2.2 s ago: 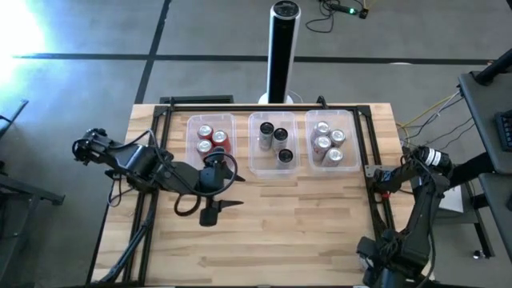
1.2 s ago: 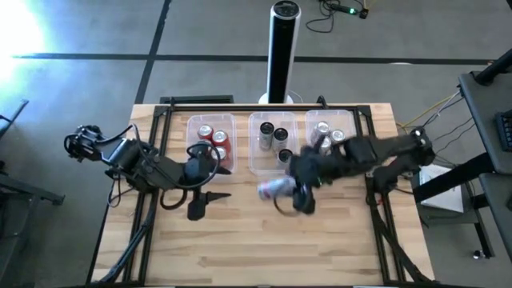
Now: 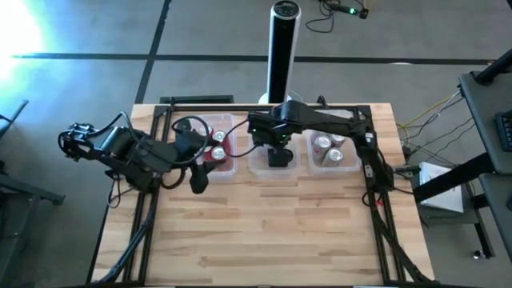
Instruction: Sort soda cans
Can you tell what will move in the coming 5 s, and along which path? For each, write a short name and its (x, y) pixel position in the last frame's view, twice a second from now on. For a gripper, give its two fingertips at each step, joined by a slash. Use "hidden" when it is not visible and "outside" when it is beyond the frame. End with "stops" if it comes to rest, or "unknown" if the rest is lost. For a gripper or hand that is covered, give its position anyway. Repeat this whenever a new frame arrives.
left gripper: (226, 162)/(219, 143) (228, 162)/(222, 143) (229, 162)/(222, 143) (229, 161)/(221, 142) (228, 159)/(221, 141) (228, 158)/(220, 140) (218, 161)/(213, 141) (205, 151)/(200, 132) (196, 142)/(189, 126) (192, 144)/(185, 131) (192, 163)/(190, 149)
right gripper: (269, 150)/(269, 136) (270, 157)/(270, 142) (270, 158)/(270, 144) (269, 157)/(269, 141) (268, 156)/(268, 138) (267, 155)/(267, 134) (275, 143)/(276, 126) (293, 142)/(294, 131) (335, 138)/(335, 128) (364, 136)/(363, 124) (354, 143)/(355, 134)

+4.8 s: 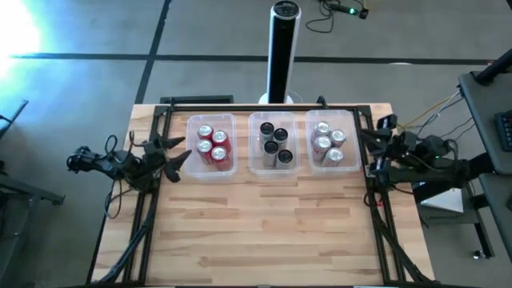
left gripper: (192, 150)/(186, 138) (192, 182)/(197, 166) (197, 190)/(201, 174) (199, 193)/(203, 177) (200, 192)/(204, 176) (196, 189)/(200, 173) (187, 182)/(192, 165) (177, 176)/(183, 157) (149, 151)/(150, 137) (123, 130)/(120, 119) (154, 162)/(158, 144)
right gripper: (359, 140)/(360, 130) (346, 147)/(347, 140) (332, 154)/(333, 149) (325, 158)/(327, 153) (323, 160)/(325, 155) stops

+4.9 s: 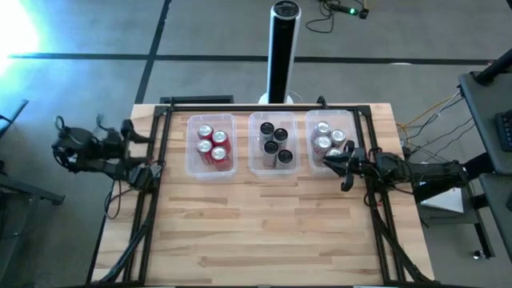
left gripper: (150, 159)/(154, 141) (172, 175)/(176, 157) (194, 190)/(198, 174) (197, 192)/(201, 176) (199, 191)/(203, 175) (200, 188)/(203, 172) (201, 187)/(203, 171) (200, 185)/(203, 169) stops

